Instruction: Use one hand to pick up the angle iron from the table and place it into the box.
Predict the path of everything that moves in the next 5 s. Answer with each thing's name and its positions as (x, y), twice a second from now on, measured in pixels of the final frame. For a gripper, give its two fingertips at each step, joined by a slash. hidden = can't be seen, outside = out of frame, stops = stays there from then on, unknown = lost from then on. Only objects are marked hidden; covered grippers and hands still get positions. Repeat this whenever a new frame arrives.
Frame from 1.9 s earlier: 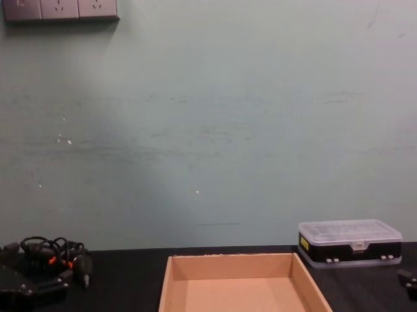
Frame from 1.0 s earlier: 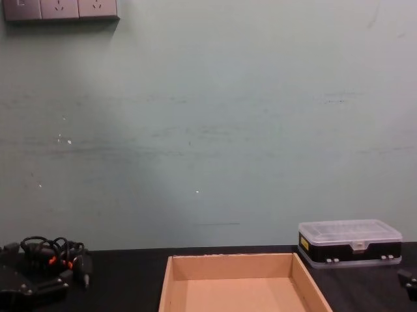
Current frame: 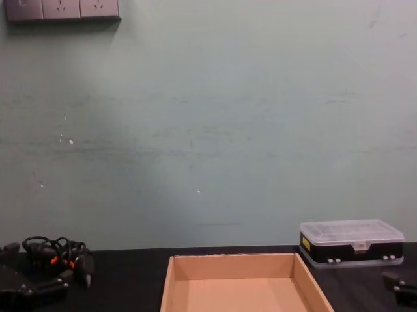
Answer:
silver angle bracket: hidden hidden hidden hidden hidden hidden hidden (395, 301) (372, 267) (320, 250) (283, 249)
robot's right gripper: (389, 281)/outside outside outside outside outside outside outside outside (369, 253)/(374, 249) (314, 238)/(318, 236) (274, 241)/(278, 239)

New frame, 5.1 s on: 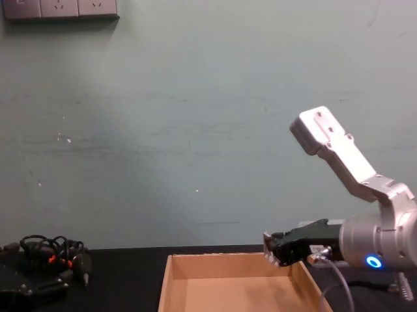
silver angle bracket: (276, 250) (268, 263) (254, 281) (247, 289) stops
robot's right gripper: (269, 244)/(273, 242) (260, 257)/(264, 255) (257, 259)/(266, 254) (247, 264)/(274, 249) (242, 267)/(280, 246) (252, 247)/(294, 227) (286, 257)/(331, 231) outside/(373, 288) outside outside outside

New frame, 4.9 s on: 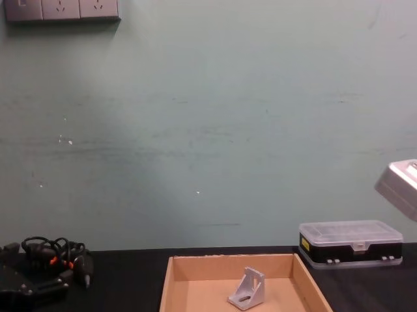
silver angle bracket: hidden hidden hidden hidden (308, 291) (292, 276) (285, 288) (283, 292) (283, 301) stops
robot's right gripper: outside outside outside outside (324, 289)/(329, 286) (293, 250)/(297, 248) (287, 272)/(291, 269) (285, 277)/(289, 274) (276, 281)/(294, 270) (265, 288)/(302, 264) (258, 287)/(302, 257)

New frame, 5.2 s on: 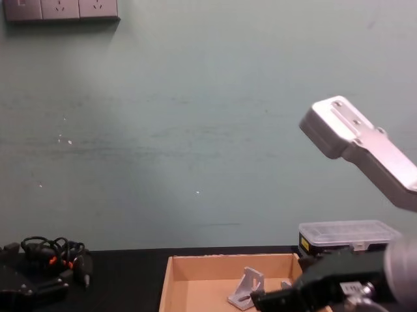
robot's right gripper: (257, 301)/(301, 266) outside/(292, 294) outside outside outside outside outside outside outside outside (215, 283)/(232, 267)

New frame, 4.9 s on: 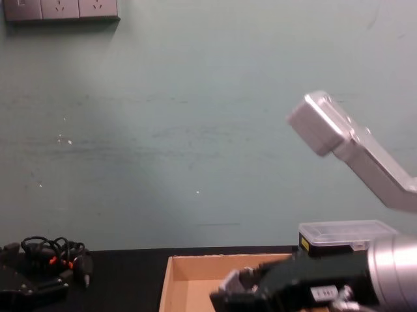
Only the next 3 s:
silver angle bracket: (240, 302) (226, 276) (218, 287) (216, 301) (215, 309) stops
robot's right gripper: (218, 301)/(235, 283) (206, 275)/(224, 263) (199, 285)/(215, 274) (193, 289)/(221, 270) (189, 292)/(226, 266) (202, 267)/(243, 243) (246, 256)/(296, 231)

